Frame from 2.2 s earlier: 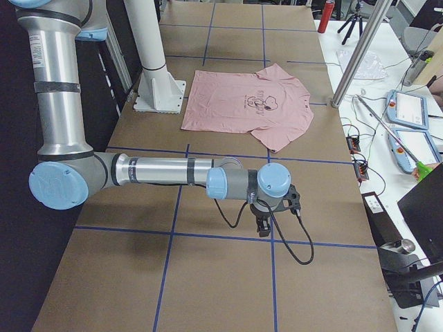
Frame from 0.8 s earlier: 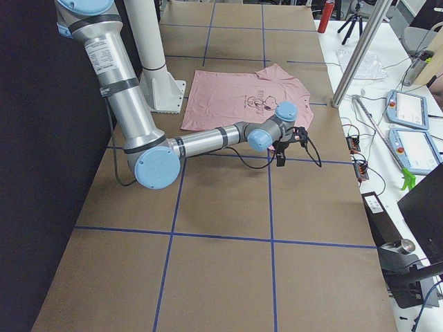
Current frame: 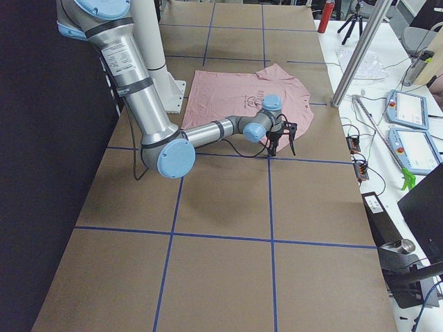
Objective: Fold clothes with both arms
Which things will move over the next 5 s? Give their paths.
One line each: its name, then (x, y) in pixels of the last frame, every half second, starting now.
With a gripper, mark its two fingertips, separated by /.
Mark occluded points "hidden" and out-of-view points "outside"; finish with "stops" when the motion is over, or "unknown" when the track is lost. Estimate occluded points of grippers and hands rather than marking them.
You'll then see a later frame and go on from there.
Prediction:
robot's left gripper: outside/(257, 1) outside/(256, 2) outside/(256, 2) outside/(256, 2) (261, 4)/(258, 7) (267, 38)/(266, 42) (278, 58)/(278, 64) (277, 63)/(277, 68) (277, 66)/(276, 69) (277, 66)/(277, 66) (282, 81)/(282, 81)
robot's right gripper: (277, 146)/(274, 155) (275, 149)/(275, 150) (278, 133)/(278, 133) (284, 114)/(284, 115) (285, 104)/(283, 112) (294, 109)/(292, 123) (295, 119)/(294, 134) (294, 120)/(293, 135) stops

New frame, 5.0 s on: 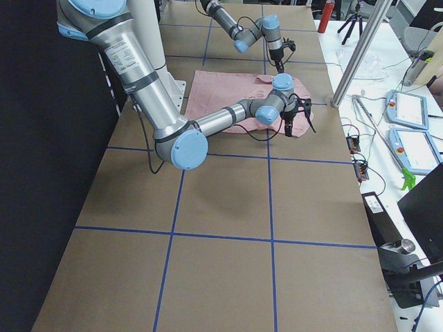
robot's left gripper: (281, 79)/(281, 79) (285, 84)/(286, 86) (265, 67)/(267, 70) (263, 60)/(264, 62) (266, 60)/(267, 62) stops
robot's right gripper: (292, 121)/(290, 136) (291, 121)/(290, 136) (277, 110)/(274, 125) (234, 97)/(226, 110) (207, 106)/(197, 116) (194, 118)/(185, 127) (191, 123)/(183, 129) (187, 125)/(181, 130) (185, 126)/(182, 129) stops

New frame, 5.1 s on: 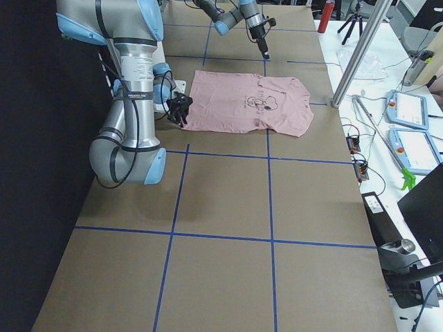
robot's left gripper: (265, 59)/(268, 61) (265, 59)/(268, 61) (265, 59)/(268, 61) (265, 59)/(268, 61) (251, 59)/(253, 60) (218, 67)/(221, 70) (204, 65)/(207, 70) (199, 65)/(203, 71) (198, 68)/(201, 73) stops
robot's right gripper: (186, 125)/(183, 127) (189, 122)/(179, 130) (189, 124)/(181, 131) (185, 128)/(185, 128) (187, 124)/(187, 124) (189, 120)/(189, 120) (190, 114)/(190, 115) (190, 110)/(190, 110) stops

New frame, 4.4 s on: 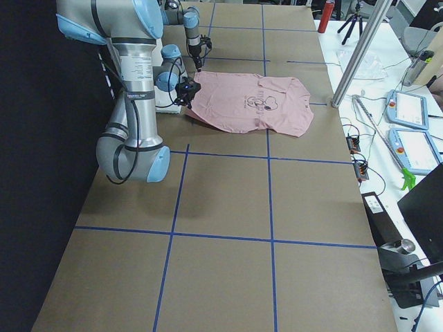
pink t-shirt: (251, 103) (251, 103) (251, 103) (251, 103) (251, 102) (254, 101) (264, 103) (273, 104) (277, 104) stops
robot's left gripper: (198, 70)/(200, 73) (197, 70)/(199, 73) (197, 71)/(198, 74) (197, 72)/(197, 73) (196, 68)/(196, 68) (202, 61)/(202, 61) (239, 61)/(239, 61) (274, 60)/(274, 60) (286, 63)/(286, 63) stops
robot's right gripper: (190, 108)/(190, 108) (190, 108)/(190, 109) (190, 108)/(190, 109) (190, 108)/(190, 108) (191, 106)/(190, 106) (199, 101)/(199, 101) (237, 106)/(237, 107) (283, 124)/(283, 124) (301, 129)/(301, 129) (303, 127)/(303, 128) (300, 133)/(300, 134)

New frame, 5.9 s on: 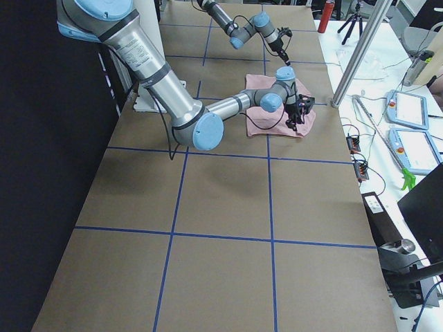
pink t-shirt: (280, 106) (280, 106) (280, 106) (280, 106) (280, 106) (280, 105) (266, 109) (239, 116) (219, 121) stops
robot's left gripper: (288, 65)/(289, 67) (288, 65)/(289, 66) (287, 65)/(289, 67) (287, 65)/(289, 66) (287, 65)/(289, 66) (287, 65)/(289, 66) (288, 64)/(289, 66) (281, 66)/(283, 67) (267, 71)/(269, 71) (247, 71)/(249, 72) (230, 79)/(232, 82)
robot's right gripper: (299, 125)/(295, 131) (272, 125)/(267, 134) (266, 127)/(260, 136) (257, 128)/(251, 136) (254, 130)/(250, 137) (253, 132)/(252, 132) (243, 129)/(243, 130) (202, 114)/(202, 114) (168, 111)/(167, 112) (192, 110)/(183, 122) (224, 115)/(213, 129)

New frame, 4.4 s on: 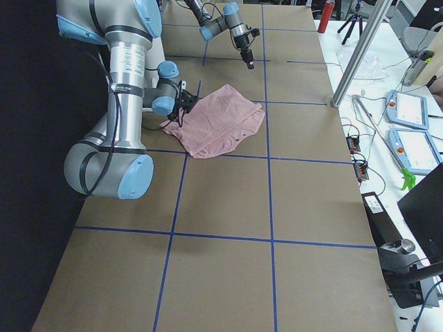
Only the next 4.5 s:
pink t-shirt: (217, 122) (217, 122) (217, 122) (217, 122) (217, 122) (218, 121) (229, 115) (250, 105) (255, 103) (261, 100)
robot's left gripper: (251, 70)/(253, 71) (232, 78)/(234, 81) (226, 82)/(228, 86) (225, 85)/(228, 88) (225, 86)/(228, 89) (229, 87)/(229, 88) (244, 80)/(244, 80) (284, 76)/(284, 76) (300, 71)/(302, 73) (292, 64)/(293, 66)
robot's right gripper: (184, 111)/(177, 121) (220, 113)/(209, 127) (229, 118)/(219, 132) (231, 119)/(221, 133) (231, 119)/(221, 132) (232, 119)/(221, 132) (234, 112)/(224, 125) (236, 105)/(226, 119) (239, 99)/(229, 113) (240, 93)/(229, 105)

